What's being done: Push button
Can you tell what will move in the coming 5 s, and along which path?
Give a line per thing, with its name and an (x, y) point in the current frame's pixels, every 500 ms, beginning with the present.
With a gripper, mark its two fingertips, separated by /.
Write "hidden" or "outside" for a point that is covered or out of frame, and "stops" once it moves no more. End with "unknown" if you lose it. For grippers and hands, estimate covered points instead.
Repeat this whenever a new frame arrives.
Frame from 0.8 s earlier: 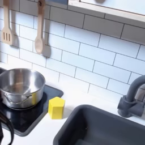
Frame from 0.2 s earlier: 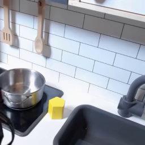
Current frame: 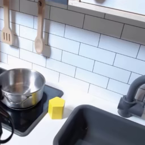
black robot gripper: outside outside outside outside (1, 72)/(0, 71) (1, 49)/(0, 48) (1, 29)/(0, 28) (2, 14)/(0, 14) outside outside outside

